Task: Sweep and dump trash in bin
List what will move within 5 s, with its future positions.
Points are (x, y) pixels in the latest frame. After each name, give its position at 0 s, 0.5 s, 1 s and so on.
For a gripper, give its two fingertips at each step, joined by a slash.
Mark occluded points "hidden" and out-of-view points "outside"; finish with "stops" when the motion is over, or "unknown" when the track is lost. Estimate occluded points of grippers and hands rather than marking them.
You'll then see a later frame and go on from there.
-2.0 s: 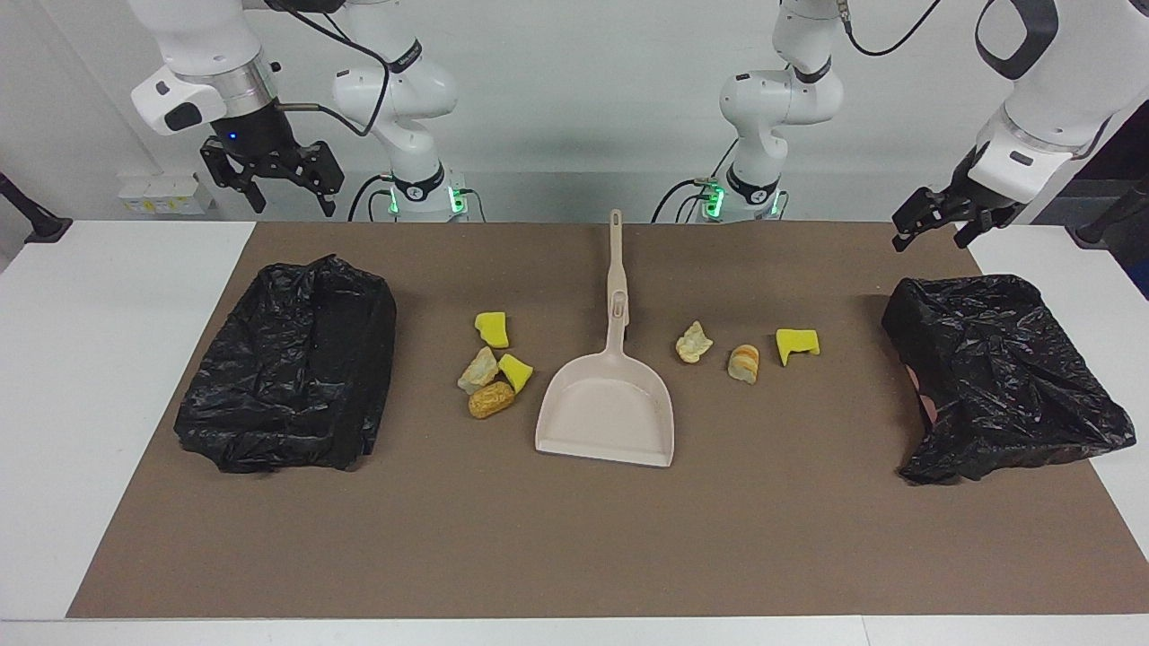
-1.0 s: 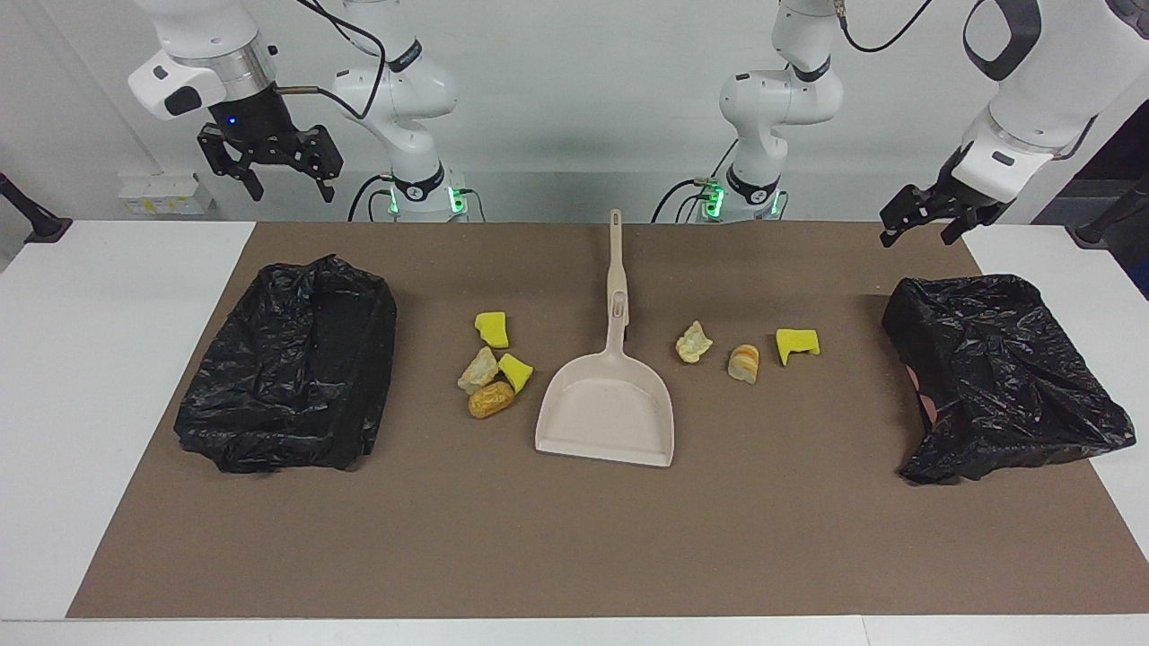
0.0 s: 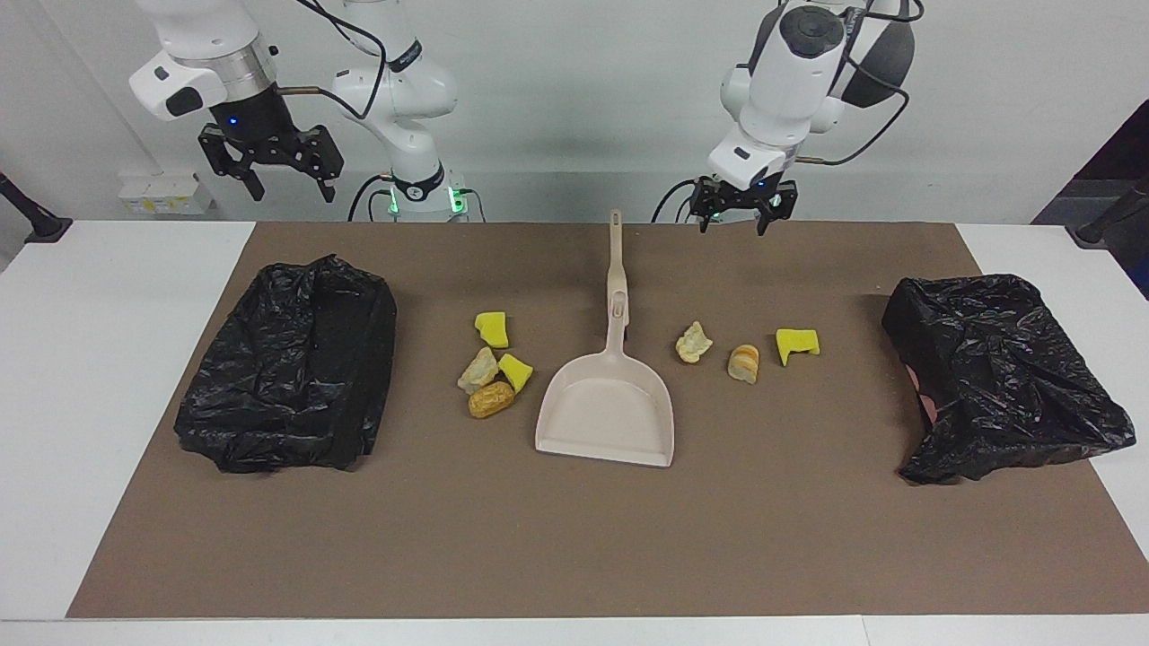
beige hand brush: (616, 280) (616, 280) (616, 280) (621, 281) (642, 288) (700, 303) (782, 321) (843, 323) (841, 321) (805, 328) (777, 333)
notched yellow sponge piece: (797, 343) (797, 343) (797, 343) (797, 343) (797, 343) (797, 343) (797, 343) (797, 343) (794, 344) (775, 349) (751, 354)
robot's left gripper: (705, 230)/(758, 232) (632, 230)/(680, 232) (599, 248)/(642, 250) (608, 253)/(634, 254) (625, 259)/(637, 258) (673, 263)/(685, 261) (746, 286)/(758, 282) (815, 295)/(827, 289) (809, 292)/(819, 287) (779, 296)/(791, 292) (754, 301)/(766, 299)
robot's right gripper: (262, 196)/(328, 198) (263, 197)/(328, 198) (263, 196)/(328, 198) (263, 196)/(329, 198) (263, 196)/(329, 198) (276, 202)/(341, 202) (407, 258)/(466, 263) (556, 310)/(607, 314) (596, 328)/(643, 332) (605, 333)/(625, 335) (590, 327)/(605, 325)

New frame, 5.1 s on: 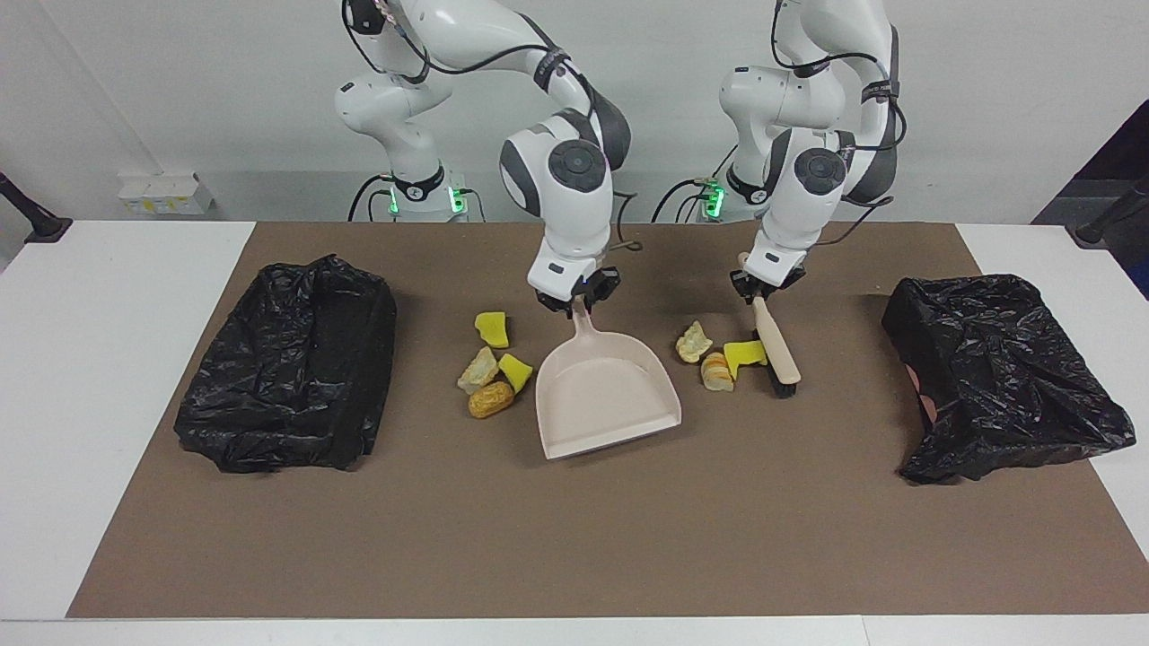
beige dustpan: (603, 388) (592, 336) (605, 329) (622, 334) (627, 334) (627, 334) (627, 334) (627, 334) (626, 334) (619, 328) (559, 306)
beige hand brush: (770, 334) (764, 334) (756, 334) (729, 329) (678, 319) (683, 326) (701, 344) (685, 347) (670, 328) (709, 348) (711, 345)
notched yellow sponge piece: (743, 355) (737, 355) (731, 355) (704, 352) (648, 348) (626, 349) (631, 353) (630, 353) (621, 339) (616, 337) (554, 315)
orange striped bread piece: (716, 371) (711, 373) (707, 375) (693, 380) (670, 391) (670, 391) (660, 385) (645, 376) (625, 355) (623, 357) (561, 338)
pale ridged food scrap: (693, 341) (693, 341) (693, 341) (675, 337) (631, 328) (613, 319) (614, 319) (614, 319) (614, 316) (609, 310) (551, 285)
robot's left gripper: (748, 302)/(760, 300) (744, 302)/(756, 300) (739, 301)/(752, 300) (718, 297)/(730, 297) (661, 279)/(673, 282) (678, 286)/(691, 289) (726, 328)/(740, 330) (694, 307)/(706, 312) (686, 288)/(698, 294) (708, 306)/(721, 308) (699, 307)/(712, 306)
robot's right gripper: (569, 315)/(584, 311) (523, 290)/(534, 279) (534, 301)/(541, 289) (553, 305)/(559, 293) (558, 301)/(565, 290) (558, 301)/(565, 290) (559, 296)/(568, 286) (560, 295)/(569, 285) (560, 295)/(569, 285) (556, 288)/(565, 278) (498, 255)/(511, 245)

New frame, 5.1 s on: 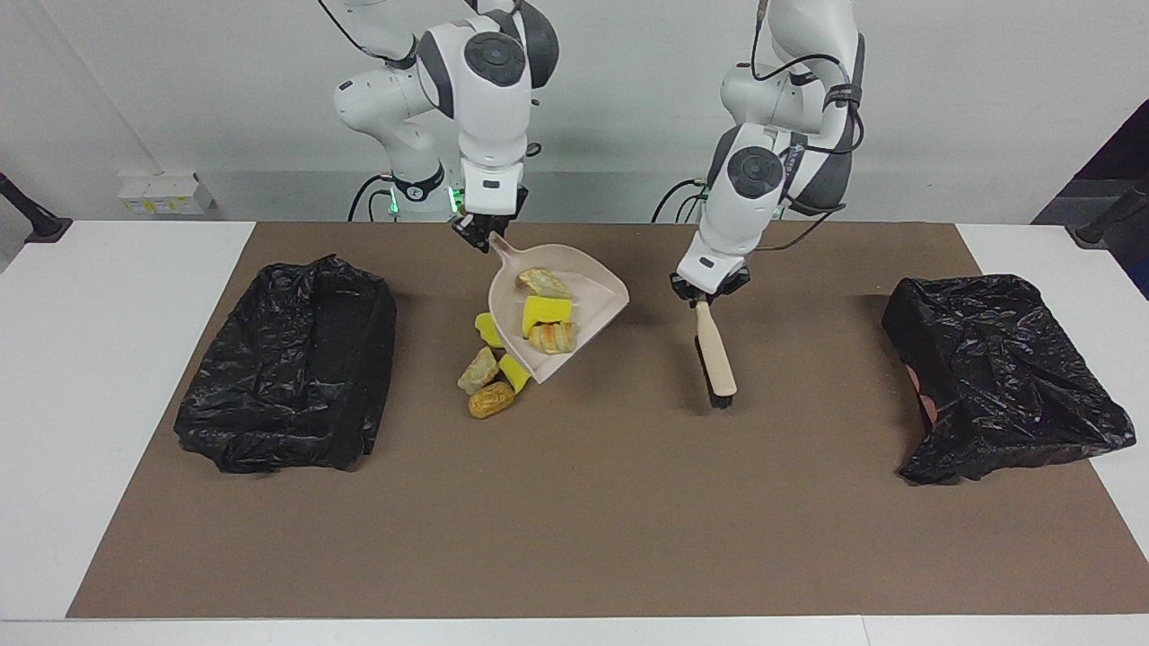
beige dustpan: (551, 303) (377, 291) (253, 284) (247, 288) (252, 282) (299, 285) (424, 308) (547, 364) (639, 450) (663, 462) (664, 463)
beige hand brush: (711, 345) (655, 309) (637, 302) stops
notched yellow sponge piece: (546, 312) (370, 298) (251, 293) (280, 306) (311, 316) (327, 321) stops
orange striped bread piece: (553, 336) (377, 325) (263, 319) (293, 335) (328, 313) (347, 293) stops
pale ridged food scrap: (544, 282) (373, 268) (249, 263) (290, 274) (323, 313) (338, 341) stops
robot's left gripper: (692, 305)/(705, 304) (634, 271)/(646, 270) (616, 275)/(637, 272) (658, 313)/(701, 308) (760, 323)/(808, 320) (862, 302)/(912, 302) (898, 284)/(950, 283) (878, 259)/(936, 262) (869, 240)/(929, 244) (863, 239)/(921, 242) (856, 244)/(914, 246)
robot's right gripper: (484, 250)/(497, 241) (298, 231)/(314, 221) (141, 230)/(156, 218) (146, 246)/(157, 232) (155, 252)/(163, 237) (167, 204)/(178, 190) (354, 212)/(371, 205) (527, 282)/(544, 279) (619, 382)/(636, 380) (630, 382)/(659, 378) (616, 308)/(665, 299)

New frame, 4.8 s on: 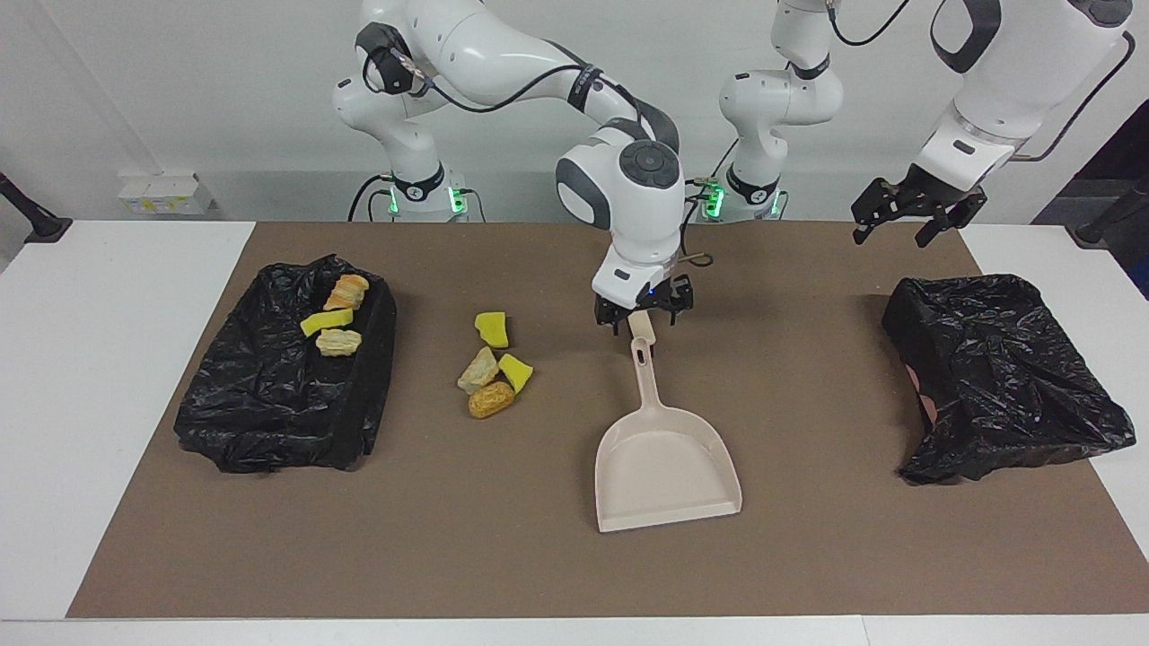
beige dustpan: (664, 463) (664, 463) (664, 463) (664, 463) (664, 463) (664, 463) (695, 468) (728, 472) (741, 471) (693, 448) (683, 416)
beige hand brush: (634, 300) (634, 300) (634, 300) (637, 299) (620, 300) (561, 305) (480, 335) (456, 359) (500, 362) (484, 349) (455, 311)
pale beige food chunk: (478, 370) (478, 370) (478, 370) (478, 370) (478, 370) (478, 370) (478, 370) (493, 367) (524, 361) (548, 359) (548, 359)
yellow sponge wedge: (515, 371) (515, 371) (515, 371) (515, 371) (515, 371) (515, 371) (515, 371) (529, 368) (556, 363) (582, 364) (582, 364)
golden brown bread roll: (490, 398) (490, 398) (490, 398) (490, 398) (490, 398) (490, 398) (490, 398) (505, 396) (534, 391) (555, 389) (555, 389)
robot's left gripper: (861, 240)/(919, 242) (825, 274)/(882, 274) (745, 337)/(800, 333) (660, 382)/(713, 377) (616, 384)/(666, 377) (626, 385)/(661, 380) (649, 388)/(666, 384) (728, 383)/(746, 382) (759, 384)/(777, 390) stops
robot's right gripper: (617, 332)/(668, 323) (611, 271)/(655, 260) (598, 255)/(639, 244) (610, 263)/(637, 254) (616, 265)/(628, 261) (559, 253)/(572, 251) (474, 282)/(488, 282) (412, 316)/(426, 315) (490, 311)/(503, 310) (485, 290)/(499, 291) (461, 256)/(474, 259)

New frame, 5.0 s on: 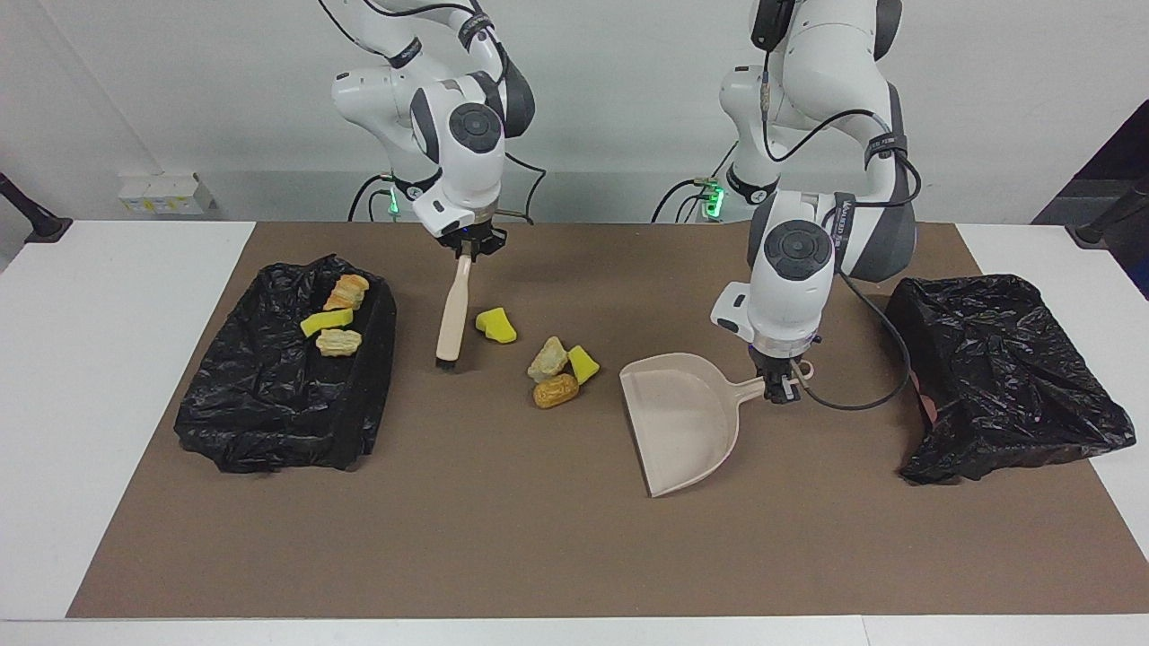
beige dustpan: (684, 416) (648, 387) (625, 369) (617, 365) (614, 365) (621, 366) (621, 369) (618, 374) (631, 383) (695, 386) (796, 366)
beige hand brush: (454, 310) (482, 321) (527, 329) (563, 324) (576, 318) (521, 346) (519, 371) (570, 342) (556, 321) (566, 285) (587, 276)
yellow and green sponge piece: (496, 325) (513, 329) (559, 333) (595, 337) (622, 334) (618, 331) (620, 333) (633, 340) (643, 349) (709, 349) (810, 331)
pale beige food chunk: (548, 359) (548, 359) (561, 363) (580, 363) (592, 353) (581, 351) (587, 354) (605, 348) (609, 357) (670, 360) (769, 340)
yellow sponge wedge: (582, 364) (580, 363) (602, 362) (613, 367) (623, 368) (630, 367) (636, 367) (644, 374) (656, 387) (724, 392) (827, 375)
golden brown bread roll: (555, 389) (555, 389) (555, 391) (555, 397) (554, 397) (557, 400) (567, 396) (610, 379) (625, 387) (692, 393) (792, 373)
robot's left gripper: (763, 381)/(770, 396) (724, 361)/(727, 376) (703, 349)/(705, 363) (695, 351)/(696, 364) (689, 349)/(691, 362) (695, 339)/(699, 352) (693, 333)/(699, 346) (690, 340)/(696, 352) (700, 349)/(707, 362) (770, 348)/(778, 363) (886, 343)/(898, 359)
robot's right gripper: (460, 257)/(474, 259) (486, 273)/(499, 276) (531, 286)/(544, 287) (566, 284)/(579, 284) (567, 264)/(580, 260) (482, 302)/(495, 299) (486, 332)/(499, 328) (556, 294)/(568, 290) (544, 271)/(558, 270) (563, 229)/(577, 228) (587, 229)/(600, 229)

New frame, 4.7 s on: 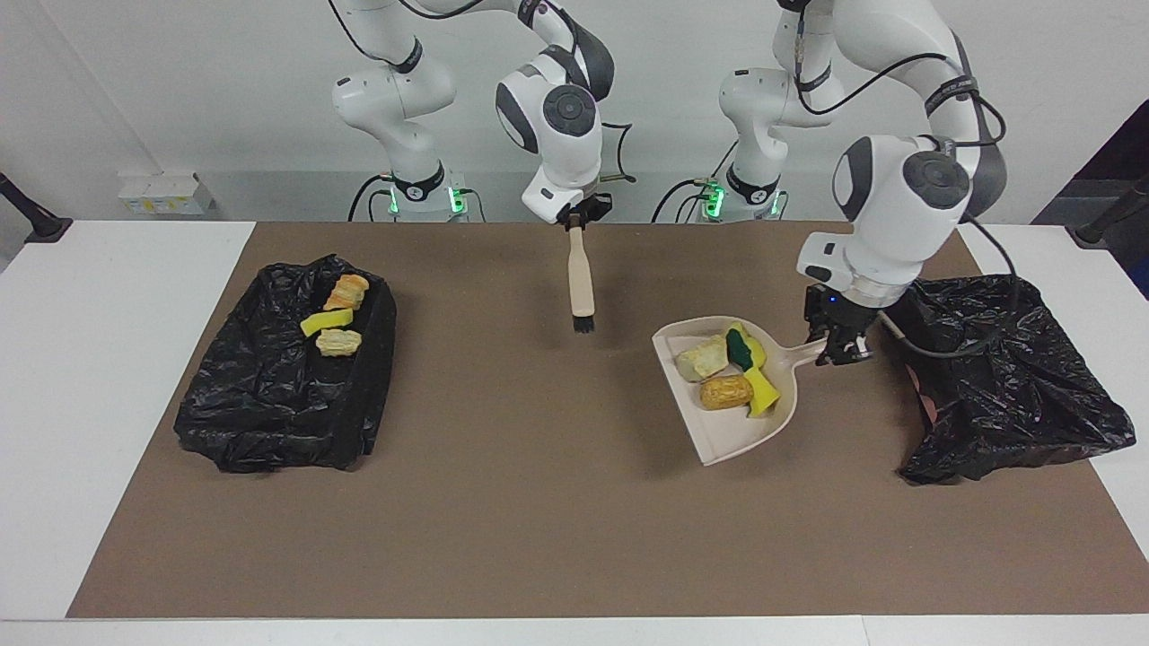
beige dustpan: (729, 384) (842, 353) (954, 319) (1009, 322) (1055, 324) (1075, 315) (1070, 307) (1034, 322) (952, 354) (922, 362) (972, 337)
beige hand brush: (580, 273) (591, 278) stops
yellow and green sponge piece: (743, 346) (856, 321) (967, 292) (1016, 290) (1047, 295) (1025, 315) hidden hidden (1025, 330) (1025, 330) hidden
pale beige food chunk: (702, 357) (815, 328) (926, 297) (973, 301) (1004, 311) (988, 328) (982, 331) (978, 334) (995, 325) (995, 325) hidden
yellow sponge wedge: (759, 391) (872, 364) (983, 335) (1040, 331) (1080, 333) (1077, 344) (1058, 339) (1010, 351) (933, 383) (908, 392) (955, 362)
golden brown bread roll: (725, 391) (837, 361) (949, 326) (1001, 331) (1031, 341) (1000, 355) (977, 344) (950, 336) hidden hidden (950, 341)
robot's left gripper: (818, 347)/(828, 362) (936, 338)/(947, 353) (1046, 299)/(1056, 313) (1123, 284)/(1135, 298) outside outside outside (1126, 244)/(1146, 256) (1007, 277)/(1028, 286) (949, 282)/(969, 290) (1015, 264)/(1036, 273)
robot's right gripper: (569, 228)/(582, 227) (595, 237)/(608, 236) (590, 242)/(607, 242) (578, 265)/(621, 263) (526, 317)/(573, 321) (443, 309)/(496, 318) (308, 272)/(368, 280) (237, 202)/(302, 208) (252, 195)/(316, 199) (252, 182)/(316, 186) (252, 182)/(316, 186)

